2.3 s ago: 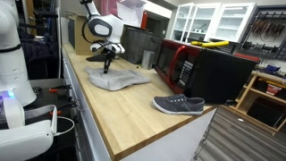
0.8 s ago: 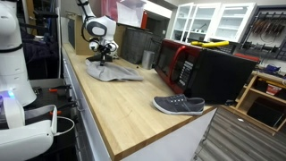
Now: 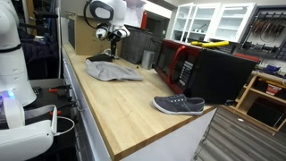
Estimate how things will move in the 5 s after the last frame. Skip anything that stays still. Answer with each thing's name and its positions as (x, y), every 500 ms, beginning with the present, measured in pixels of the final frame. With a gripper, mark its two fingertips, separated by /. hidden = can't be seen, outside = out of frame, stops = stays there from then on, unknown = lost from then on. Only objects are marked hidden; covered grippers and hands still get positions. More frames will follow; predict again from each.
grey cloth: (112, 72) (112, 72) (112, 72) (112, 72) (112, 71) (112, 71) (113, 74) (116, 79) stops
gripper: (113, 58)/(112, 52) (119, 68)/(121, 60) (116, 76)/(119, 68) (116, 81)/(118, 75) (115, 81)/(116, 79) (119, 75)/(119, 75) (126, 69)/(126, 69) (127, 66)/(128, 63) (126, 60)/(129, 52) (127, 59)/(130, 51) (126, 61)/(129, 53)

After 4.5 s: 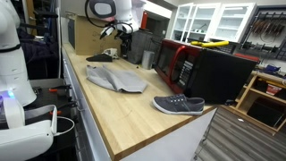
gripper: (127, 59)/(130, 51) (126, 62)/(129, 54) (129, 69)/(131, 64) (132, 72)/(132, 72) (132, 73)/(132, 73) (132, 72)/(132, 72) (130, 69)/(130, 69) (128, 67)/(128, 67) (130, 67)/(130, 67) (132, 64)/(132, 62) (129, 65)/(131, 59)

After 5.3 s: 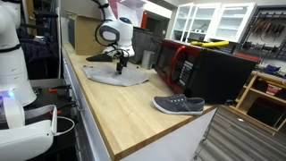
gripper: (120, 74)/(125, 67) (116, 75)/(122, 69) (114, 74)/(120, 69) (109, 76)/(115, 71) (105, 77)/(112, 74) (102, 80)/(110, 77) (101, 81)/(109, 77) (103, 80)/(108, 77) (105, 80)/(106, 79) (106, 78)/(106, 78) (105, 77)/(108, 74)

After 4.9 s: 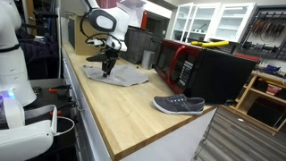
gripper: (105, 77)/(108, 75) (107, 74)/(112, 70) (111, 75)/(114, 70) (111, 76)/(114, 72) (111, 77)/(114, 74) (111, 78)/(113, 76) (110, 78)/(110, 77) (109, 78)/(109, 78) (112, 75)/(113, 75) (100, 72)/(100, 72) (92, 69)/(92, 69)

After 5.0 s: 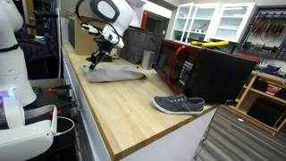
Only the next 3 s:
gripper: (92, 69)/(92, 69) (94, 71)/(94, 70) (103, 72)/(105, 73) (116, 67)/(122, 65) (120, 60)/(123, 54) (111, 49)/(111, 44) (109, 40)/(104, 37)

